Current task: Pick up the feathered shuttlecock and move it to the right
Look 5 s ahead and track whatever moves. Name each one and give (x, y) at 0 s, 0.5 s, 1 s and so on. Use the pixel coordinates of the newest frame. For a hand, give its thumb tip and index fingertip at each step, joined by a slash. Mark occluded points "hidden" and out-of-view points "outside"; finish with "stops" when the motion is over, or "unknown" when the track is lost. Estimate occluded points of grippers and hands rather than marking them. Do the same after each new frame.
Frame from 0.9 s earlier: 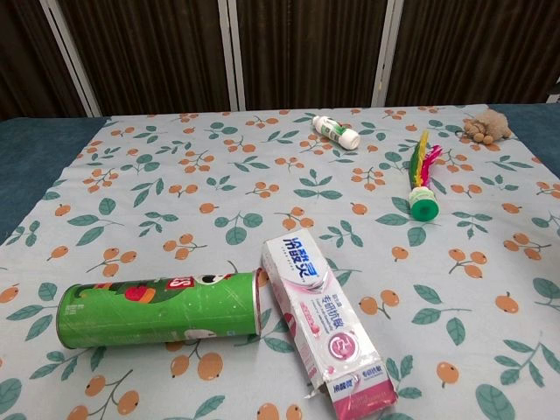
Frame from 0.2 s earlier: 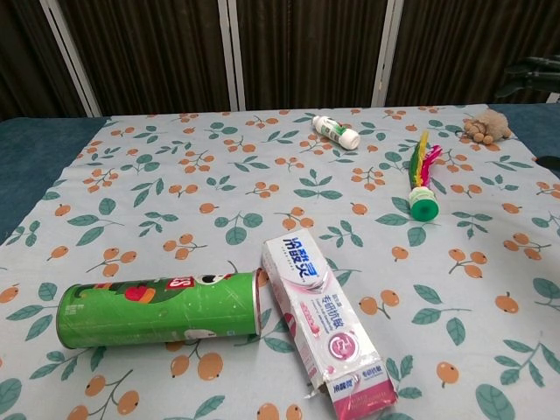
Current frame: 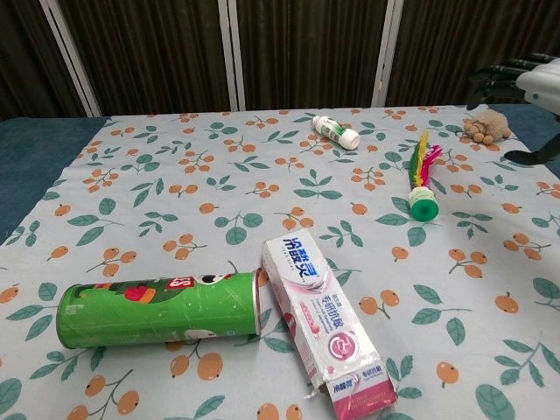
colorful feathered shuttlecock: (423, 178) (423, 178) (423, 178) (423, 178) (423, 178) (423, 178) (423, 178) (423, 178) (422, 178) (416, 172) (410, 149)
five-fingered robot hand: (506, 156)/(469, 108) (449, 176)/(428, 150) (417, 171)/(401, 154) (420, 162)/(401, 144) (425, 167)/(406, 151) (425, 167)/(414, 156) (429, 169)/(419, 157) (426, 168)/(419, 160) (421, 167)/(417, 162) (415, 159)/(411, 153) (415, 136)/(410, 131)

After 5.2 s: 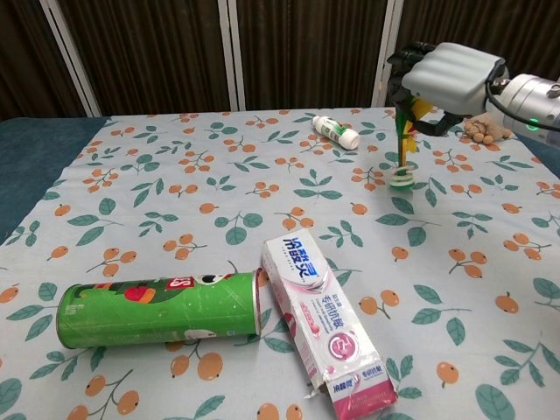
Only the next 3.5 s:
colorful feathered shuttlecock: (408, 136) (451, 136) (507, 139) (522, 165) (517, 192) (521, 194) (525, 195) (527, 195)
five-fingered robot hand: (416, 125)/(411, 120) (461, 122)/(458, 117) (524, 125)/(520, 119) (542, 150)/(538, 144) (531, 178)/(528, 173) (535, 183)/(511, 164) outside outside

